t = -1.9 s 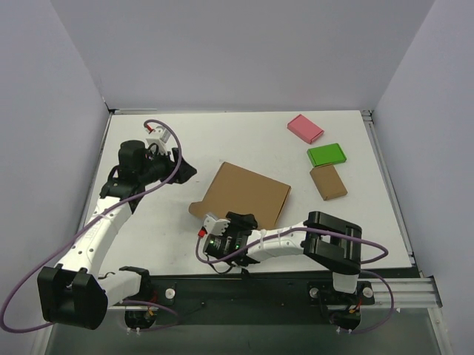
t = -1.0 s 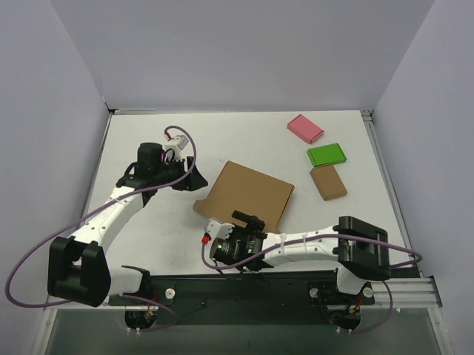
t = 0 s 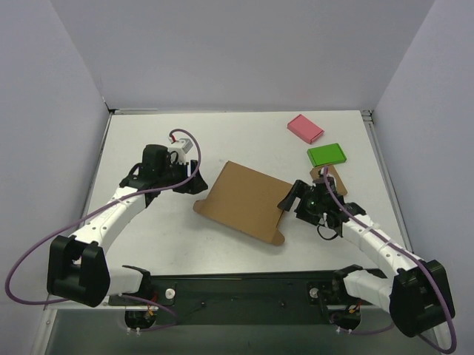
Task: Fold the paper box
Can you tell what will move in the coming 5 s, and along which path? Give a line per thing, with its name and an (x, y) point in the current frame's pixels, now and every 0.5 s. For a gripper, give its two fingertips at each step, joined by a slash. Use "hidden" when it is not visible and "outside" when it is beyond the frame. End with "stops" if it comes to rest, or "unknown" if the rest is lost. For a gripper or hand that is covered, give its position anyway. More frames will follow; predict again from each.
large brown cardboard box: (246, 201) (247, 201) (249, 197) (250, 197) (252, 198) (254, 200) (253, 204) (257, 205) (260, 205) (261, 203) (261, 201)
robot's left gripper: (194, 183)/(207, 186) (194, 184)/(208, 186) (200, 183)/(212, 186) (208, 190)/(220, 189) (214, 192)/(225, 189) (219, 192)/(224, 190) (220, 192)/(224, 189) (218, 193)/(222, 190) (218, 197)/(222, 194) (213, 194)/(222, 191) (211, 195)/(220, 191)
robot's right gripper: (279, 205)/(297, 215) (281, 206)/(288, 212) (290, 205)/(291, 207) (290, 205)/(292, 207) (290, 205)/(292, 207) (291, 204)/(295, 207) (274, 214)/(298, 207) (272, 213)/(300, 203) (277, 208)/(305, 202) (244, 245)/(260, 219) (245, 230)/(249, 222)

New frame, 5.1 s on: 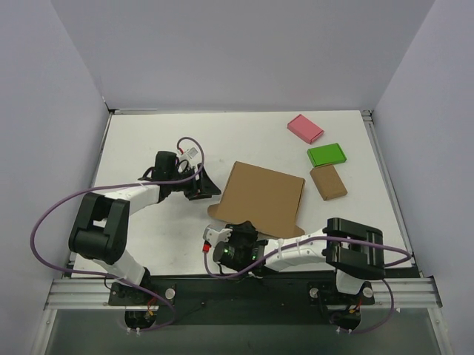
large brown cardboard box: (261, 200) (269, 203) (271, 202) (265, 206) (262, 207) (260, 209) (259, 210) (259, 211) (259, 212) (261, 212) (263, 214)
robot's left gripper: (211, 195)/(220, 191) (214, 193)/(223, 189) (215, 194)/(225, 189) (214, 194)/(223, 190) (212, 199)/(222, 194) (215, 202)/(223, 195) (220, 198)/(226, 190) (221, 202)/(230, 196) (219, 208)/(229, 201) (222, 206)/(231, 199) (227, 201)/(231, 198)
robot's right gripper: (247, 224)/(248, 221) (254, 223)/(256, 220) (255, 223)/(257, 221) (250, 228)/(252, 226) (245, 235)/(247, 232) stops

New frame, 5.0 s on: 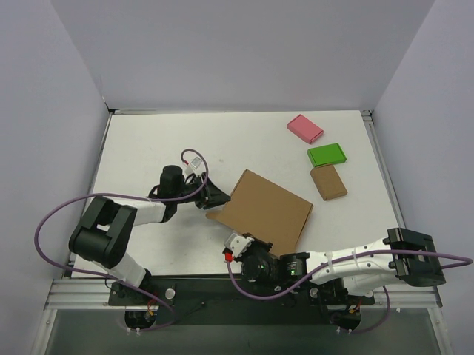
large brown cardboard box: (264, 214) (270, 224) (270, 224) (270, 224) (266, 222) (248, 214) (239, 212) (240, 213) (241, 214) (243, 215) (245, 217)
robot's left gripper: (227, 201)/(230, 198) (231, 202)/(232, 201) (217, 189)/(228, 186) (207, 179)/(221, 179) (208, 180)/(222, 181) (196, 178)/(211, 178) (188, 184)/(201, 180) (200, 193)/(211, 188) (208, 200)/(219, 195) (212, 199)/(219, 195) (213, 203)/(217, 199)
robot's right gripper: (245, 235)/(247, 233) (236, 245)/(252, 225) (241, 215)/(271, 202) (301, 213)/(327, 226) (300, 228)/(317, 239) (284, 221)/(285, 224) (280, 221)/(281, 223) (281, 223)/(283, 225) (281, 223)/(283, 225) (284, 224)/(286, 225) (268, 218)/(293, 214)

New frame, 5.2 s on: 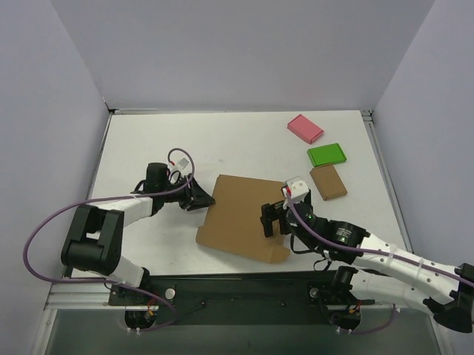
robot's left gripper: (211, 204)/(215, 200) (211, 202)/(214, 199) (207, 206)/(215, 202) (207, 207)/(218, 203) (214, 207)/(217, 206) (212, 205)/(214, 204) (206, 205)/(215, 203) (190, 189)/(201, 186) (194, 204)/(204, 198) (212, 209)/(219, 203) (214, 211)/(220, 204)
robot's right gripper: (261, 218)/(289, 207) (270, 226)/(294, 222) (273, 225)/(299, 227) (278, 221)/(297, 233) (277, 209)/(289, 223) (276, 208)/(285, 218) (279, 220)/(283, 223) (280, 220)/(281, 221) (280, 220)/(281, 221) (281, 221)/(283, 222) (279, 215)/(299, 216)

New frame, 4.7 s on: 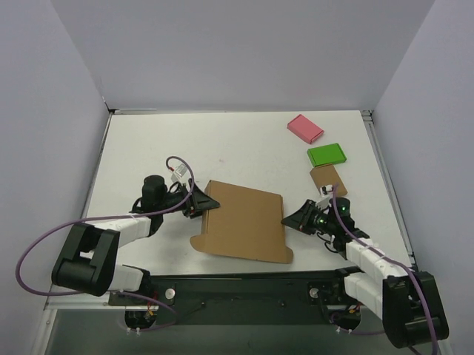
large brown cardboard box: (243, 222) (242, 219) (239, 218) (240, 220) (241, 221) (244, 213) (246, 199) (246, 194) (249, 188) (253, 182) (255, 178)
robot's left gripper: (214, 209)/(219, 204) (212, 210)/(217, 202) (207, 214)/(211, 203) (208, 220)/(210, 207) (208, 221)/(210, 208) (201, 212)/(204, 197) (174, 196)/(188, 189) (157, 194)/(174, 188) (157, 194)/(174, 188) (158, 193)/(175, 188) (161, 188)/(178, 185)
robot's right gripper: (283, 220)/(285, 222) (273, 216)/(295, 208) (238, 253)/(254, 224) (230, 252)/(242, 223) (237, 244)/(245, 222) (242, 239)/(249, 218) (242, 215)/(253, 194) (238, 206)/(248, 187) (239, 202)/(252, 179) (243, 188)/(258, 164) (245, 174)/(261, 152)

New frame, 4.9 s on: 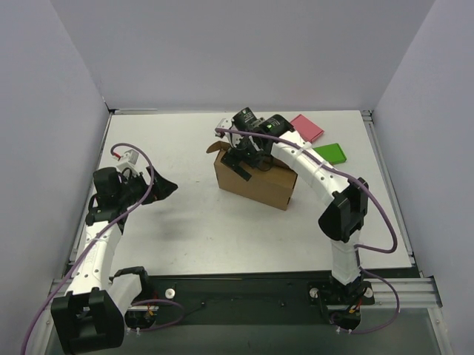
large brown cardboard box: (255, 177) (253, 179) (241, 209) (236, 220) (236, 220) (240, 214) (243, 206) (246, 203) (248, 201) (250, 187) (252, 180)
robot's left gripper: (160, 189)/(176, 185) (177, 137)/(198, 143) (199, 129)/(215, 142) (171, 133)/(188, 133) (165, 134)/(182, 131) (161, 132)/(177, 128) (157, 131)/(172, 126) (156, 134)/(170, 130) (165, 140)/(178, 142) (175, 142)/(184, 147) (177, 143)/(185, 148)
robot's right gripper: (244, 177)/(260, 154) (247, 150)/(272, 131) (289, 181)/(320, 170) (241, 240)/(262, 214) (218, 261)/(231, 234) (230, 241)/(238, 224) (239, 223)/(240, 221) (244, 212)/(245, 210) (252, 203)/(254, 200) (255, 186)/(257, 184) (256, 171)/(259, 168)

